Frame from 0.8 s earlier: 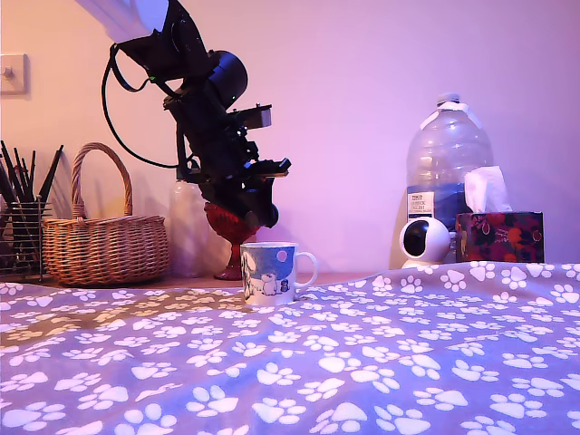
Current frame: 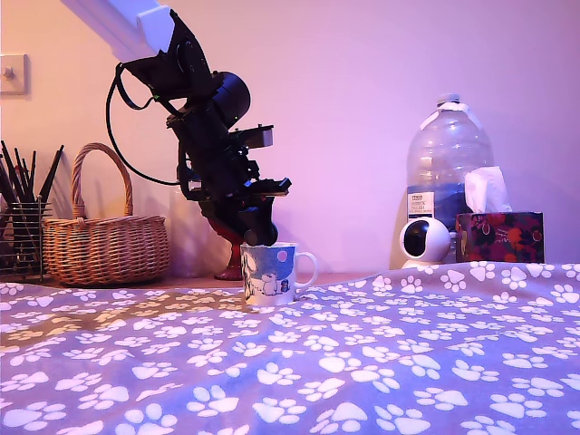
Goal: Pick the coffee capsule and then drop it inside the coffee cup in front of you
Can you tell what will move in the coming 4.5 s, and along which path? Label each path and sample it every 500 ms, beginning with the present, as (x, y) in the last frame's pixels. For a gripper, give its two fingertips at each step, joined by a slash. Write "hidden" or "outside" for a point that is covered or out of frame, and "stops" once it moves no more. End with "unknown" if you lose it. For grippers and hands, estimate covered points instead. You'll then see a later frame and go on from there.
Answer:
gripper: (259, 244)/(273, 245) (259, 245)/(272, 245) (258, 232)/(287, 231) (261, 240)/(281, 238) (255, 180)/(255, 180) (223, 108)/(223, 108) (143, 122)/(144, 122) (17, 178)/(17, 178) outside outside

